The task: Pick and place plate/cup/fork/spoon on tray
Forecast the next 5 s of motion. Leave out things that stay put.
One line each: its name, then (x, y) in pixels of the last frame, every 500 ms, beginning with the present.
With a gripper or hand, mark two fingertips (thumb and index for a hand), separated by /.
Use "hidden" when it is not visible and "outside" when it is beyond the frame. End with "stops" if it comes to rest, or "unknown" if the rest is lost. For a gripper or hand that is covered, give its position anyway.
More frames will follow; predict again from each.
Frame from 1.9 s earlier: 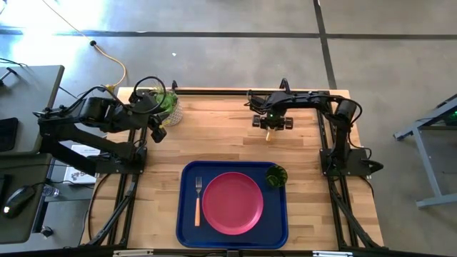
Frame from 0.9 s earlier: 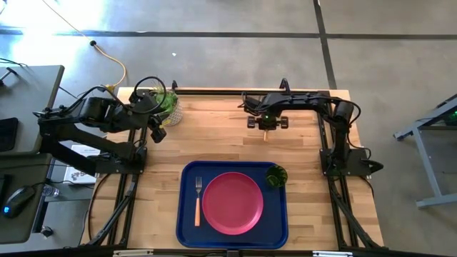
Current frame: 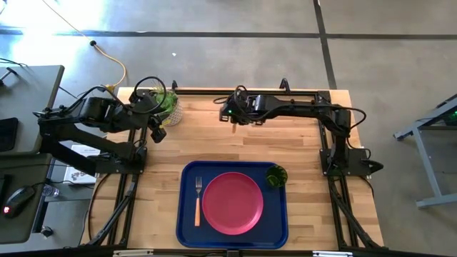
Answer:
spoon with wooden handle: (238, 113) (230, 106) (228, 119) (233, 129) (234, 131) stops
robot's left gripper: (166, 109)/(169, 114) (166, 109)/(169, 114) (167, 109)/(169, 114) (167, 109)/(169, 114) (167, 109)/(169, 114) (167, 109)/(169, 114) (167, 109)/(169, 114) (167, 109)/(169, 114) (166, 110)/(170, 114) (168, 103)/(175, 108) (194, 94)/(200, 99)
robot's right gripper: (234, 119)/(236, 119) (227, 109)/(228, 109) (225, 126)/(227, 126) (232, 137)/(234, 137) (233, 141)/(235, 141) (232, 141)/(236, 141) (233, 139)/(239, 139) (227, 132)/(232, 131) (228, 117)/(233, 115) (238, 107)/(243, 104) (254, 99)/(260, 95)

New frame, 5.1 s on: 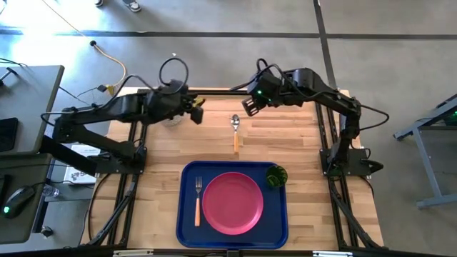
robot's left gripper: (197, 94)/(204, 99) (209, 89)/(216, 93) (222, 101)/(229, 104) (227, 116)/(234, 119) (231, 127)/(237, 130) (231, 131)/(238, 134) (233, 136)/(240, 138) (231, 137)/(238, 139) (230, 138)/(232, 139) (231, 141)/(232, 142) (231, 143)/(232, 144)
robot's right gripper: (255, 98)/(261, 95) (260, 94)/(266, 91) (273, 84)/(279, 80) stops

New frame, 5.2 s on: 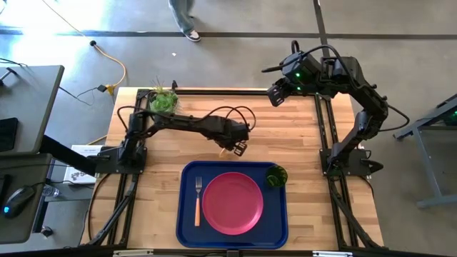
spoon with wooden handle: (231, 138) (217, 143) (198, 150) (183, 163) (181, 177) (185, 190) (189, 198) (189, 203) stops
bystander's left hand: outside outside outside outside outside outside (288, 37)/(285, 41) (276, 61)/(272, 64) (269, 62)/(265, 66) (306, 64)/(304, 70) (320, 60)/(321, 68)
bystander's right hand: outside outside outside outside outside outside (336, 12)/(342, 17) (338, 21)/(345, 26) (339, 34)/(345, 40) (351, 51)/(356, 58) (357, 56)/(362, 63)
robot's left gripper: (228, 143)/(230, 144) (215, 144)/(216, 145) (191, 151)/(193, 151) (184, 167)/(186, 168) (180, 181)/(182, 181) (186, 194)/(188, 195) (189, 203)/(191, 203) (188, 207)/(190, 207) stops
robot's right gripper: (273, 85)/(279, 82) (273, 86)/(279, 82) (273, 85)/(279, 82) (273, 85)/(279, 83) (271, 89)/(277, 86) (271, 89)/(277, 87) (270, 93)/(275, 90) (268, 98)/(274, 95) stops

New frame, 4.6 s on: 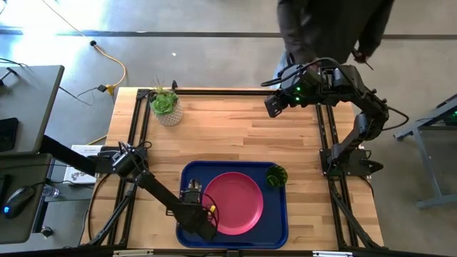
bystander's left hand: (316, 64)/(314, 71) (320, 59)/(322, 67) (331, 45)/(337, 51) (360, 0)/(369, 0) (346, 0)/(358, 0) (324, 0)/(343, 0) (326, 1)/(338, 0) (333, 1)/(346, 0) outside outside outside
bystander's right hand: (354, 54)/(358, 61) (358, 56)/(363, 63) (360, 58)/(365, 65) (356, 58)/(360, 66) (351, 63)/(355, 69) (350, 58)/(354, 65) (350, 47)/(353, 52) (353, 49)/(356, 54) (359, 44)/(363, 50) (363, 36)/(368, 43) (358, 21)/(362, 27)
robot's left gripper: (190, 206)/(192, 206) (189, 208)/(191, 208) (188, 208)/(192, 208) (187, 208)/(192, 209) (186, 209)/(191, 210) (186, 210)/(191, 210) (192, 202)/(197, 204) (191, 167)/(193, 171) (172, 183)/(168, 190) (150, 168)/(145, 174) (157, 168)/(154, 173)
robot's right gripper: (268, 98)/(274, 95) (268, 98)/(274, 95) (268, 98)/(274, 95) (268, 98)/(274, 95) (268, 98)/(274, 95) (268, 98)/(274, 95) (268, 99)/(273, 95) (264, 114)/(268, 108) (259, 110)/(264, 106) (242, 118)/(248, 113) (239, 118)/(245, 114)

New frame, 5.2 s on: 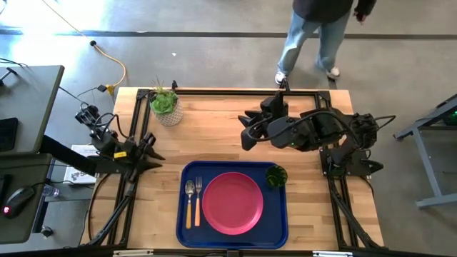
bystander's right hand: (356, 14)/(360, 21) (388, 1)/(393, 4) outside outside outside outside outside outside outside outside outside
robot's left gripper: (164, 161)/(162, 166) (175, 161)/(173, 166) (176, 165)/(174, 170) (178, 160)/(176, 165) stops
robot's right gripper: (240, 117)/(245, 113) (242, 109)/(248, 105) (265, 102)/(270, 98) (276, 108)/(280, 102) (251, 131)/(249, 122) (256, 146)/(254, 138) (276, 154)/(274, 148) (290, 157)/(287, 151) stops

